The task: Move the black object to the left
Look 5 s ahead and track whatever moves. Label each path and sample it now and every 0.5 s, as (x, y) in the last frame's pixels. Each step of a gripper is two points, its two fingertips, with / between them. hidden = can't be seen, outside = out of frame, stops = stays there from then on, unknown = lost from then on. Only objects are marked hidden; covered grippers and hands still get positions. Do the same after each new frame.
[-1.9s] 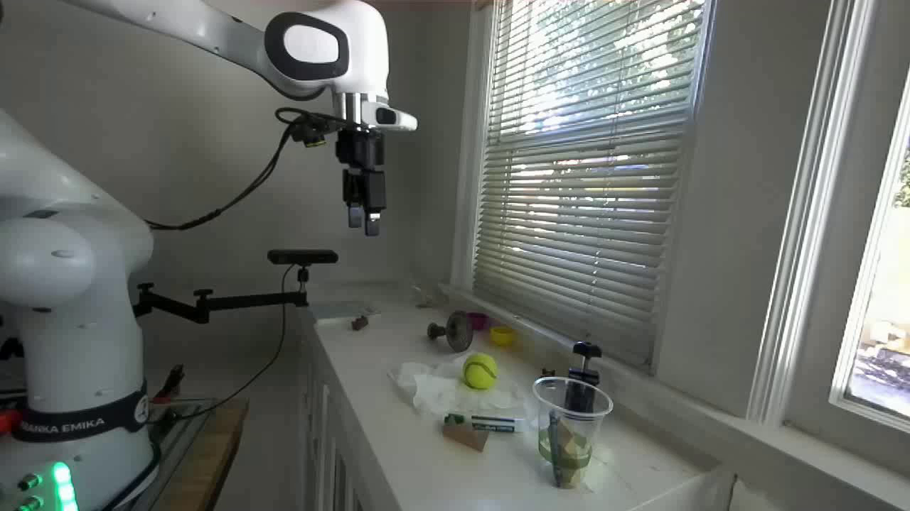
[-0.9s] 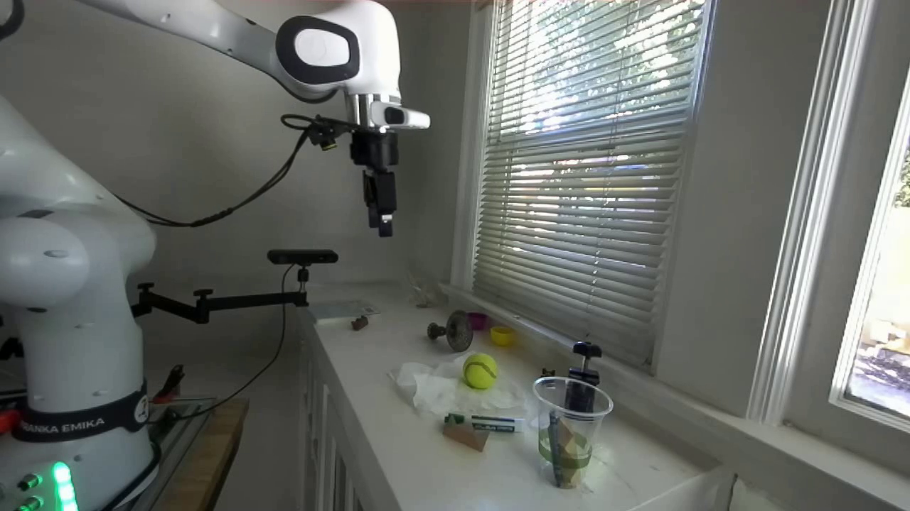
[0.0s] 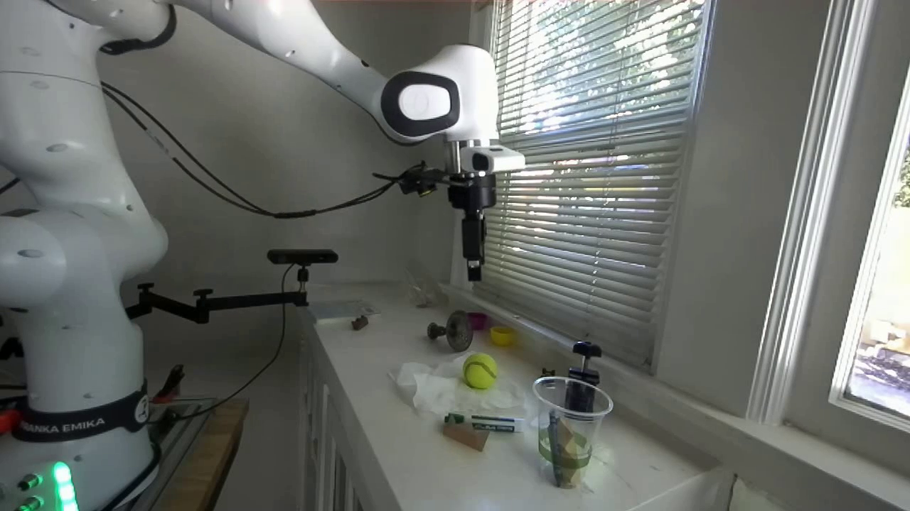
black clamp with knob: (582, 382) (582, 382) (582, 382) (582, 382) (582, 381) (583, 381) (582, 380) (572, 386) (559, 396) stops
gripper: (475, 280)/(479, 265) (519, 303)/(523, 286) (562, 330)/(566, 311) (582, 360)/(583, 341) (600, 364)/(600, 351) (597, 367)/(597, 356) (588, 372)/(590, 365) (571, 345)/(572, 345) (510, 287)/(510, 287) (491, 288)/(491, 283) (488, 325)/(490, 311)

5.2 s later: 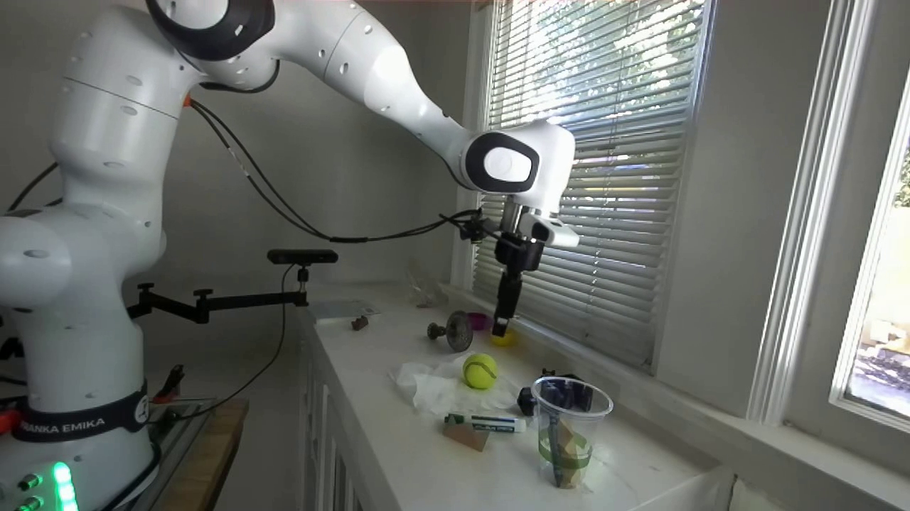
gripper: (497, 335)/(499, 322) (533, 346)/(529, 329) (551, 365)/(538, 347) (551, 384)/(534, 361) (525, 397)/(510, 370) (517, 387)/(503, 362) (525, 362)/(509, 338) (444, 301)/(446, 289) (447, 301)/(453, 287) (465, 313)/(471, 296) (474, 331)/(481, 312)

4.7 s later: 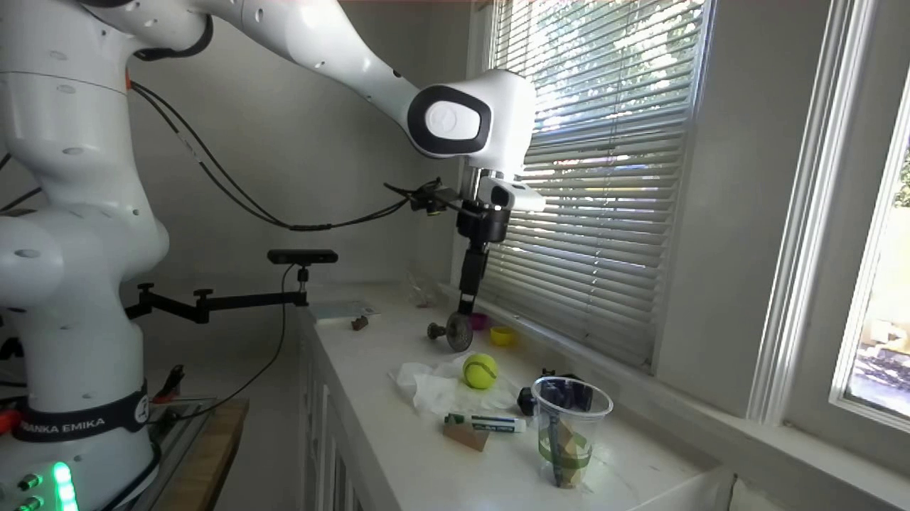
gripper: (465, 314)/(471, 297) (503, 355)/(505, 332) (559, 374)/(540, 349) (570, 384)/(541, 359) (558, 388)/(530, 362) (553, 386)/(532, 367) (546, 380)/(539, 374) (552, 385)/(533, 367) (565, 378)/(547, 361) (557, 384)/(542, 369) (549, 388)/(547, 385)

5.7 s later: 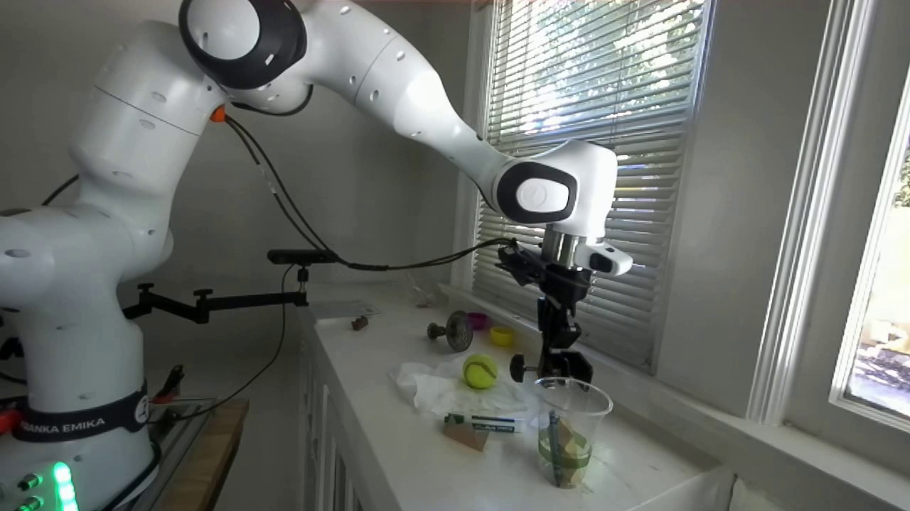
black clamp with knob: (556, 368) (531, 339) (496, 311) (480, 291) (471, 282) (465, 277) (439, 248) (454, 278) (447, 280) (439, 274) (439, 273)
gripper: (548, 365)/(547, 363) (525, 336)/(524, 334) (490, 309)/(489, 308) (469, 283)/(468, 281) (469, 289)/(467, 287) (461, 278)/(458, 277) (433, 247)/(431, 246) (445, 274)/(442, 272) (439, 277)/(436, 276) (432, 271)/(429, 270) (432, 268)/(430, 267)

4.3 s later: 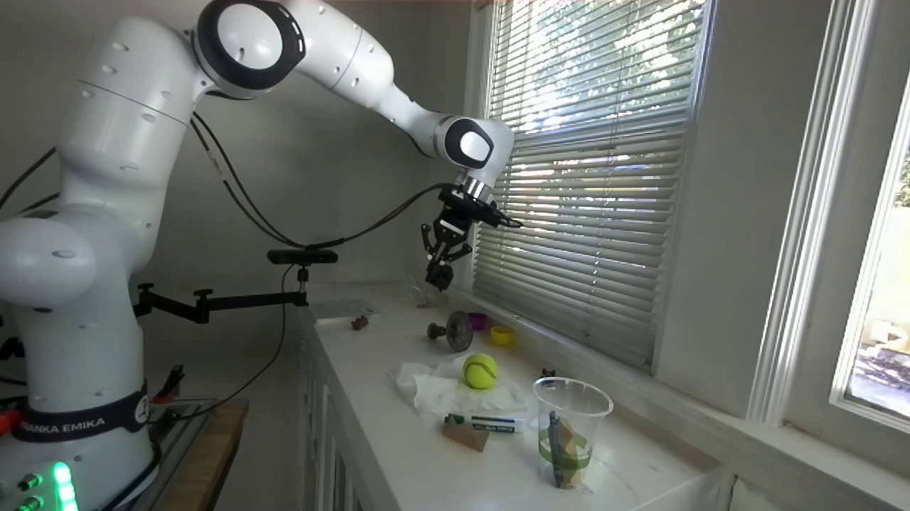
black clamp with knob: (439, 275) (439, 271) (439, 277) (438, 282) (438, 288) (438, 293) (438, 298) (438, 303) (431, 309) (426, 314) (424, 315)
gripper: (433, 273)/(430, 272) (433, 269)/(430, 268) (432, 271)/(430, 271) (435, 283)/(432, 282) (433, 288)/(431, 287) (432, 290)/(429, 290) (433, 295)/(431, 294) (433, 301)/(430, 300) (431, 304)/(429, 303) (420, 311)/(418, 311) (417, 310)/(415, 310)

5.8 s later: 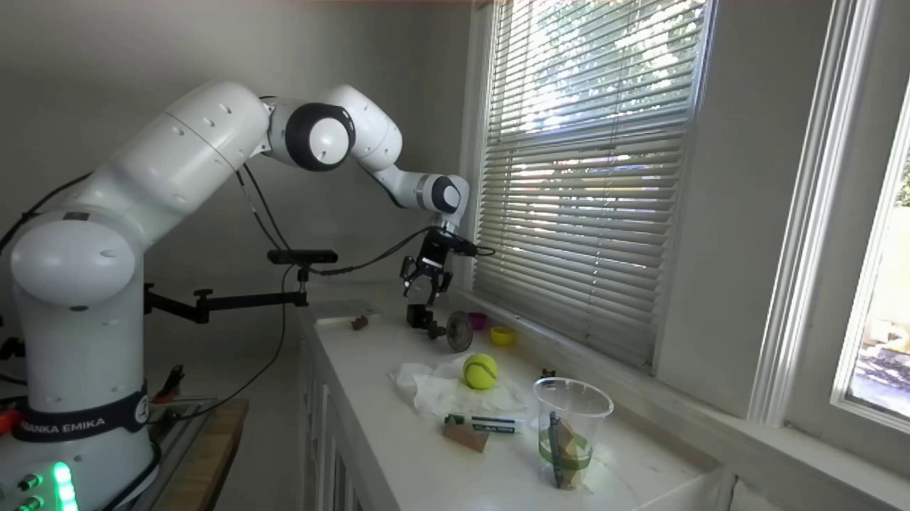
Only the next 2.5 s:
gripper: (430, 304)/(408, 297) (444, 294)/(413, 285) (440, 281)/(408, 267) (429, 284)/(398, 267) (431, 293)/(406, 276) (439, 285)/(419, 272)

